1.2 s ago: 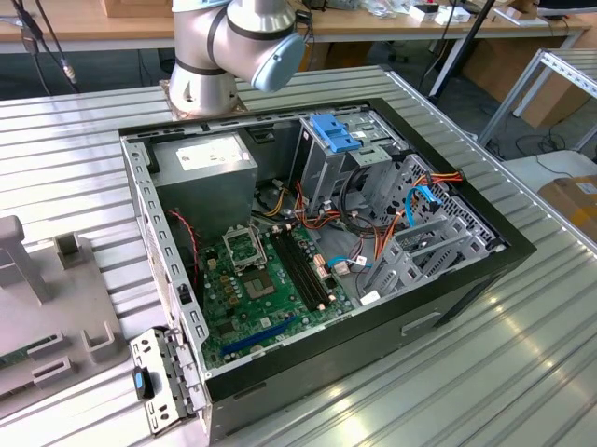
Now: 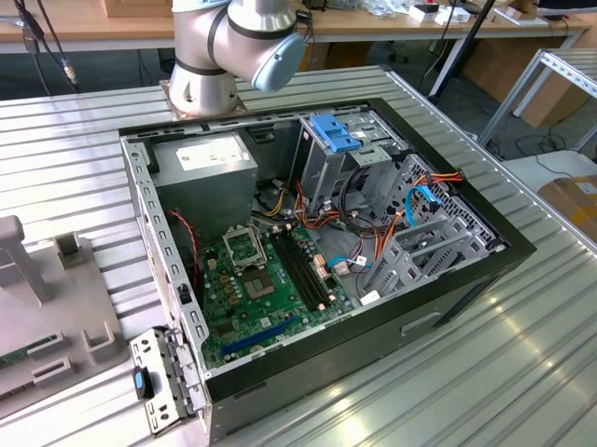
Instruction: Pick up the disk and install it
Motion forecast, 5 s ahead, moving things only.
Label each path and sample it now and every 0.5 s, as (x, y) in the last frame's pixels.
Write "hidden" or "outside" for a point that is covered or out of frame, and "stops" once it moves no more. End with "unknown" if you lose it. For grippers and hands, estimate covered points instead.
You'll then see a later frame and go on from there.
hard disk in blue caddy: hidden hidden hidden hidden (3, 101) (7, 87) (12, 66) (41, 55) (86, 52) (133, 50) (164, 48)

